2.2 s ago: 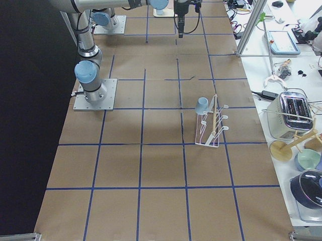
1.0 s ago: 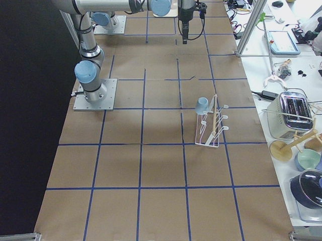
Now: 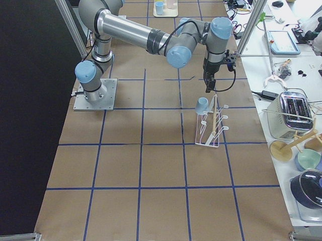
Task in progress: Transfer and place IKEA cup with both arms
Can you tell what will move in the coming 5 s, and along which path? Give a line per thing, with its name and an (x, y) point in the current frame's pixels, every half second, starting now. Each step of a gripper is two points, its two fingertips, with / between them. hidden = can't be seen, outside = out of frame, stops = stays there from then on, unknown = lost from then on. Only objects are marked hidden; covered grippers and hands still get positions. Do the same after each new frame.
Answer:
light blue cup: (202, 106) (202, 106) (202, 106) (202, 106) (202, 106) (202, 105) (202, 100) (203, 95) hidden hidden hidden
robot's right gripper: (206, 80)/(208, 93) (204, 86)/(206, 99) (200, 92)/(202, 105) (200, 95)/(202, 107) (201, 97)/(203, 109) (202, 99)/(204, 109) (203, 98)/(204, 107) (204, 90)/(205, 99) (195, 70)/(197, 79) (186, 38)/(186, 50) (182, 9)/(181, 22)

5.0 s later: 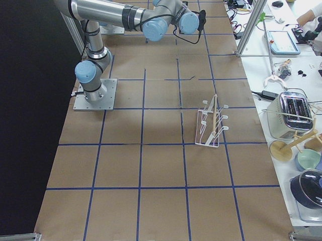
robot's right gripper: (182, 10)/(181, 23) outside/(180, 7) outside/(178, 10) outside/(178, 9) outside/(178, 8) outside/(178, 6) outside/(178, 6) outside/(178, 6) outside/(178, 6) outside/(179, 8) outside/(182, 11)

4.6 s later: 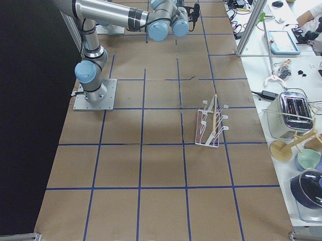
robot's left gripper: outside outside (177, 5)/(177, 5) (172, 4)/(172, 4) (173, 4)/(173, 4) (173, 5)/(173, 5) (172, 7)/(171, 7) (172, 7)/(171, 8) (173, 4)/(172, 8) outside/(175, 2) outside
robot's right gripper: outside/(179, 8) outside/(183, 14) (189, 12)/(186, 28) (184, 18)/(181, 31) (181, 29)/(180, 40) (184, 34)/(182, 44) (184, 33)/(183, 43) stops

